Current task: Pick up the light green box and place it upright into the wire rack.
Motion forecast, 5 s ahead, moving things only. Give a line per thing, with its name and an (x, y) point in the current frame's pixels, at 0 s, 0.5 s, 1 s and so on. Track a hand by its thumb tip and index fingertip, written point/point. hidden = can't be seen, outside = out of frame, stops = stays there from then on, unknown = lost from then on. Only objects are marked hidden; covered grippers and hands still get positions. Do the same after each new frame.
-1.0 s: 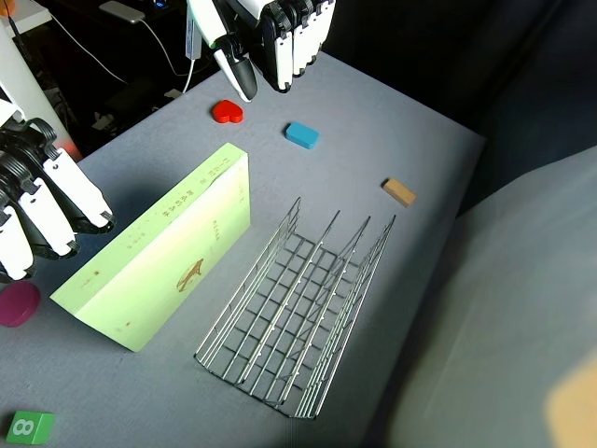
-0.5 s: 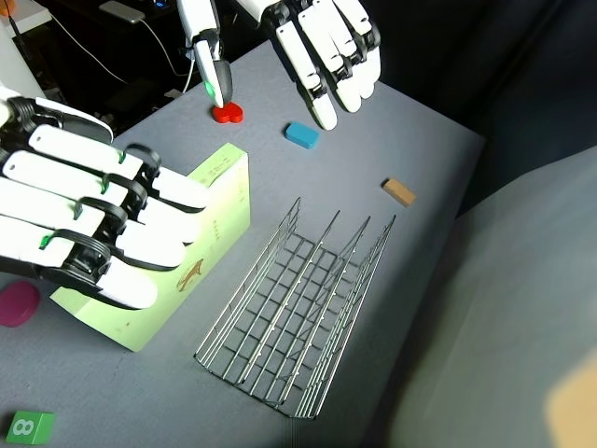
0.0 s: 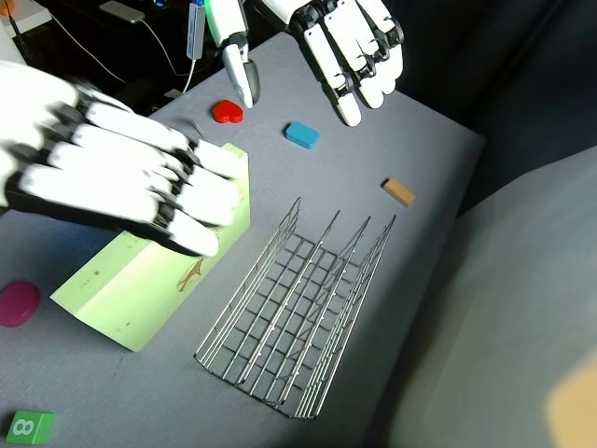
light green box: (162, 248) (162, 248) (162, 248) (164, 249) (165, 249) (165, 248) (157, 238) (188, 214) (228, 217) (246, 238) (253, 252)
left robot hand: (193, 133)/(240, 169) (164, 170)/(253, 202) (147, 191)/(259, 204) (151, 201)/(245, 215) (154, 212)/(231, 225) (153, 212)/(215, 225) (137, 187)/(212, 200) (170, 149)/(255, 157) (218, 156)/(299, 158) (240, 188)/(312, 189) (248, 212)/(315, 214)
right robot hand: (252, 105)/(354, 123) (292, 91)/(386, 100) (310, 76)/(403, 81) (305, 76)/(399, 84) (301, 77)/(395, 86) (297, 77)/(391, 88) (296, 77)/(389, 88) (295, 77)/(387, 89) (294, 78)/(386, 89) (292, 78)/(384, 90) (287, 80)/(380, 93)

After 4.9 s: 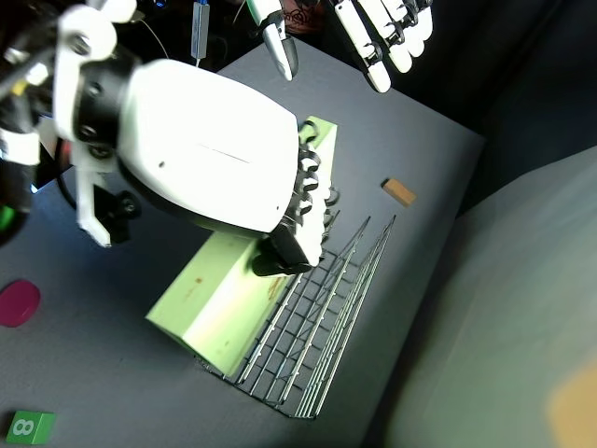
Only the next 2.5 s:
light green box: (253, 250) (253, 260) (254, 270) (254, 277) stops
left robot hand: (248, 209)/(315, 211) (248, 223)/(312, 225) (248, 236)/(309, 238) (244, 241)/(312, 245) (233, 233)/(325, 240) (221, 226)/(338, 235)
right robot hand: (290, 78)/(383, 91) (273, 88)/(365, 104) (256, 97)/(348, 118) (240, 106)/(331, 130) (225, 114)/(317, 142) (211, 122)/(302, 153)

